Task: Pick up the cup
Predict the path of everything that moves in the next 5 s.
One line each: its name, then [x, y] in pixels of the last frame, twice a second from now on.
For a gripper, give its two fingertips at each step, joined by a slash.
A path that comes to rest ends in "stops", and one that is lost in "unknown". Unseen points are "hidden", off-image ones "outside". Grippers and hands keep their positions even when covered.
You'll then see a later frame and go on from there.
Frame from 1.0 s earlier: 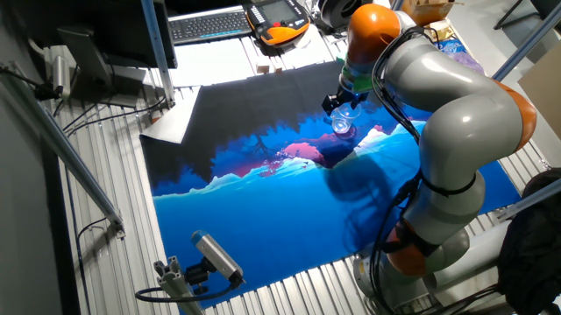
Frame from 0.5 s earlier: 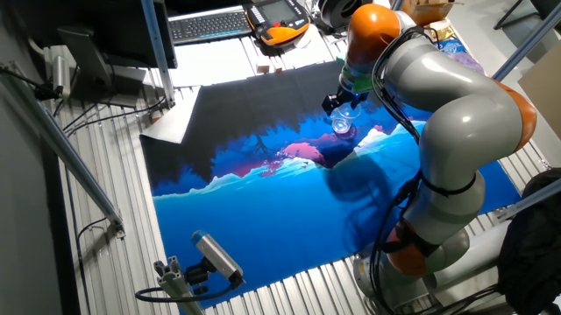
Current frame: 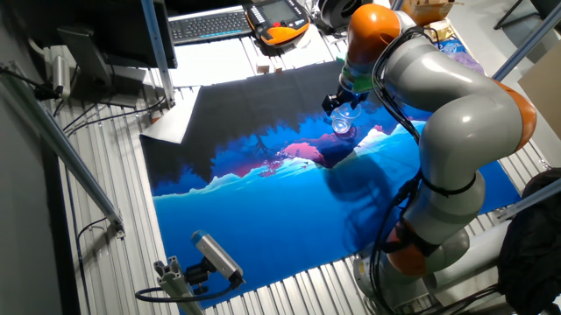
gripper: [329, 113]/[351, 107] [332, 114]/[347, 109] [337, 114]/[343, 111] [340, 112]/[340, 112] [340, 112]/[340, 112] [340, 112]/[340, 112] [335, 111]/[341, 109] stops

